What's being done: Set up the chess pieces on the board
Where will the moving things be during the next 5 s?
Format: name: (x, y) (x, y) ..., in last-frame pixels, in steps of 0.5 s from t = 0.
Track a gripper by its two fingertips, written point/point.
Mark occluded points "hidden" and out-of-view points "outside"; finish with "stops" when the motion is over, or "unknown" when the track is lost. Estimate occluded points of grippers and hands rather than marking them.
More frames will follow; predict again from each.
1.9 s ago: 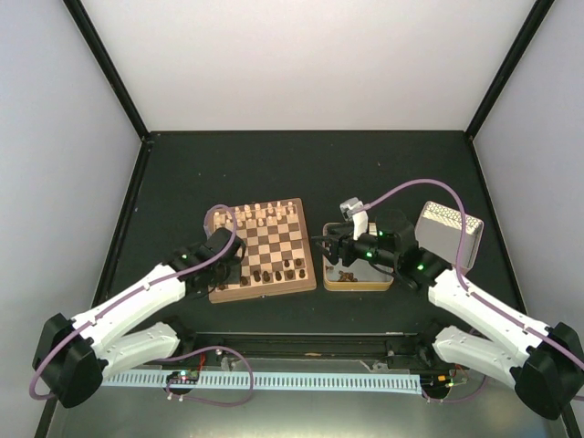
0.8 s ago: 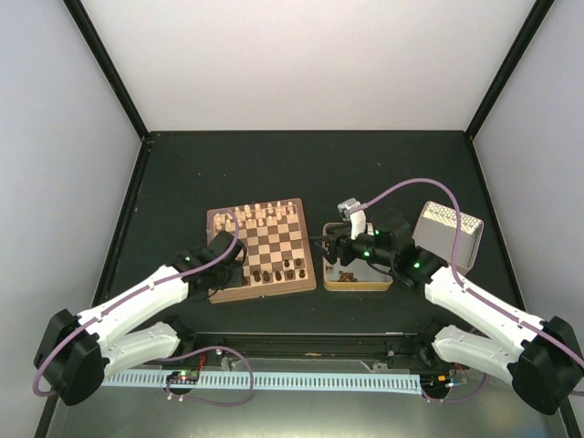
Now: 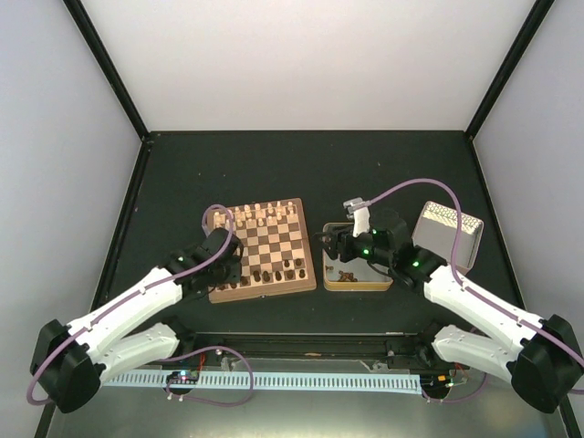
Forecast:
left gripper: (229, 278)/(239, 279) (234, 252)/(233, 266) (240, 239)/(237, 257) (250, 233)/(246, 252) (251, 232)/(247, 251) stops
right gripper: (316, 235)/(326, 252) (337, 240)/(337, 253) (329, 236)/(330, 249) (329, 237)/(329, 248) (337, 239)/(340, 247) (335, 238)/(337, 246) (332, 236)/(335, 245) (336, 240)/(339, 251) (336, 241)/(339, 251) stops

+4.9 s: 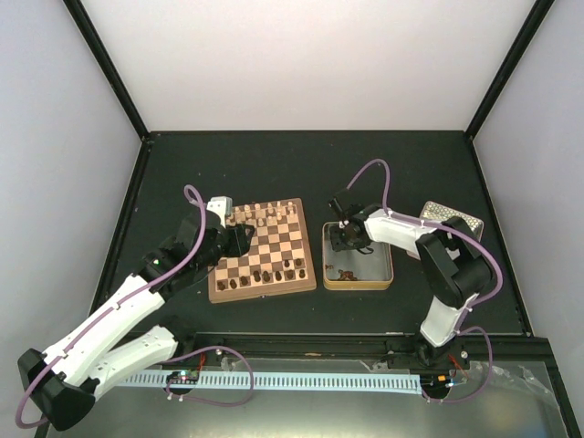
dark chess pawn: hidden hidden (324, 227) (313, 231) (305, 233) (304, 233) hidden hidden (223, 275) stops
left gripper: (254, 230)/(248, 251) (260, 228)/(253, 249) (285, 233)/(275, 254) (303, 233)/(301, 251) (305, 230)/(308, 244) (305, 231)/(307, 239) (272, 242)/(272, 248) (236, 260)/(238, 262) (223, 271)/(228, 272) stops
right gripper: (332, 244)/(335, 250) (335, 243)/(337, 249) (329, 232)/(331, 238) (314, 226)/(316, 232) (307, 226)/(309, 234) (306, 224)/(310, 236) (315, 225)/(323, 240) (325, 227)/(335, 241) (329, 228)/(340, 242) stops

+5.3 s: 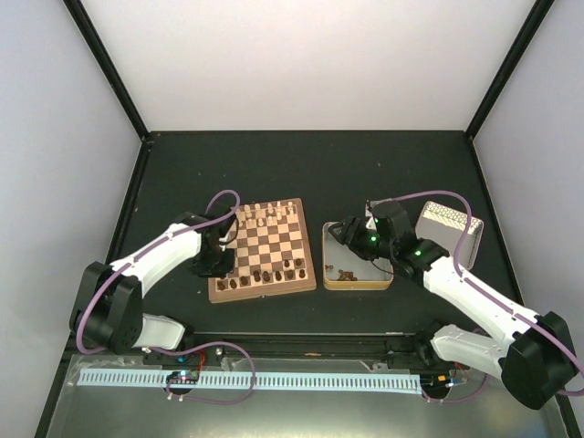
dark chess pawn: (347, 276) (347, 276) (347, 276) (347, 276) (347, 276) (337, 268) (331, 256) (330, 245) hidden hidden hidden
left gripper: (220, 274)/(226, 275) (218, 273)/(228, 274) (222, 256)/(224, 265) (229, 247)/(227, 259) (235, 244)/(232, 258) (238, 242)/(234, 257) (239, 241)/(235, 256) (240, 240)/(236, 256) (238, 235)/(234, 252) (236, 231)/(232, 248) (235, 230)/(231, 248)
right gripper: (328, 227)/(340, 242) (331, 230)/(342, 244) (335, 230)/(341, 244) (332, 234)/(340, 245) (335, 231)/(343, 240) (351, 235)/(358, 242) (359, 239)/(364, 246) (360, 239)/(363, 248) (338, 240)/(342, 251) (323, 241)/(326, 252) (323, 242)/(326, 252)

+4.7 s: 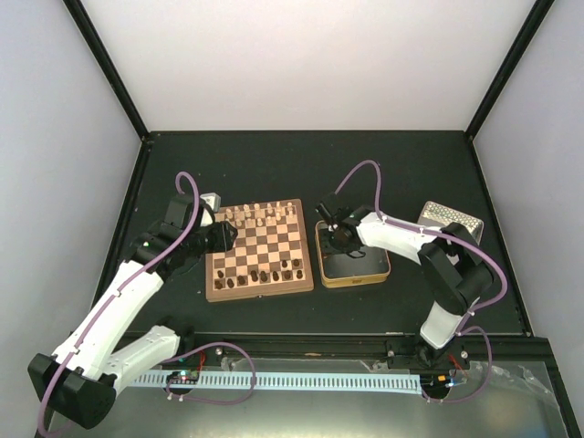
left gripper: (236, 231)/(232, 248) (235, 230)/(230, 248) (224, 228)/(221, 249) (197, 223)/(200, 246) (180, 223)/(186, 249) (177, 223)/(184, 250) (180, 224)/(186, 251) (192, 230)/(196, 254) (217, 250)/(217, 266) (220, 263)/(220, 273) (222, 269)/(222, 276)
right gripper: (322, 240)/(326, 252) (323, 245)/(326, 252) (322, 241)/(325, 246) (267, 244)/(270, 250) (227, 266)/(232, 271) (222, 271)/(227, 275) (221, 272)/(226, 277) (224, 270)/(231, 277) (247, 243)/(252, 255) (251, 242)/(257, 254) (253, 242)/(259, 254)

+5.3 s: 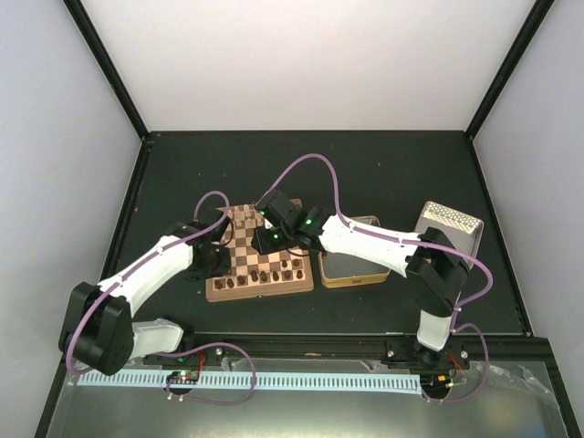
dark chess pawn: (228, 275) hidden (235, 254) (236, 254) (237, 255) hidden hidden hidden hidden hidden hidden
left gripper: (223, 270)/(223, 276) (230, 256)/(228, 262) (233, 250)/(231, 256) (234, 250)/(232, 256) (233, 251)/(231, 258) (227, 259)/(226, 265) (221, 267)/(221, 272) (219, 268)/(219, 275) (215, 260)/(214, 272) (193, 242)/(197, 263) (185, 238)/(191, 261)
right gripper: (253, 243)/(259, 255) (245, 248)/(249, 259) (237, 249)/(239, 257) (236, 252)/(239, 256) (241, 251)/(242, 256) (249, 252)/(251, 257) (258, 253)/(260, 258) (258, 253)/(261, 259) (254, 254)/(257, 259) (237, 257)/(241, 261) (226, 269)/(231, 272)

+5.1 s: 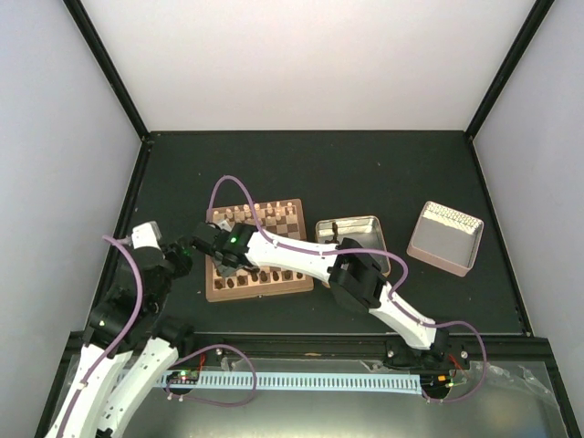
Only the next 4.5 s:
left gripper: (183, 237)/(190, 261) (173, 237)/(182, 261) (172, 237)/(182, 261) (172, 237)/(182, 261) (185, 236)/(191, 261) (225, 235)/(219, 259) (237, 229)/(229, 253) (236, 227)/(229, 251) (226, 226)/(222, 250) (215, 225)/(214, 249)
right gripper: (224, 271)/(229, 274) (224, 274)/(231, 276) (224, 274)/(231, 277) (219, 273)/(229, 277) (274, 245)/(280, 254) (317, 237)/(321, 246) (322, 240)/(326, 250) (316, 245)/(319, 251) (298, 244)/(301, 250) (276, 245)/(280, 250)

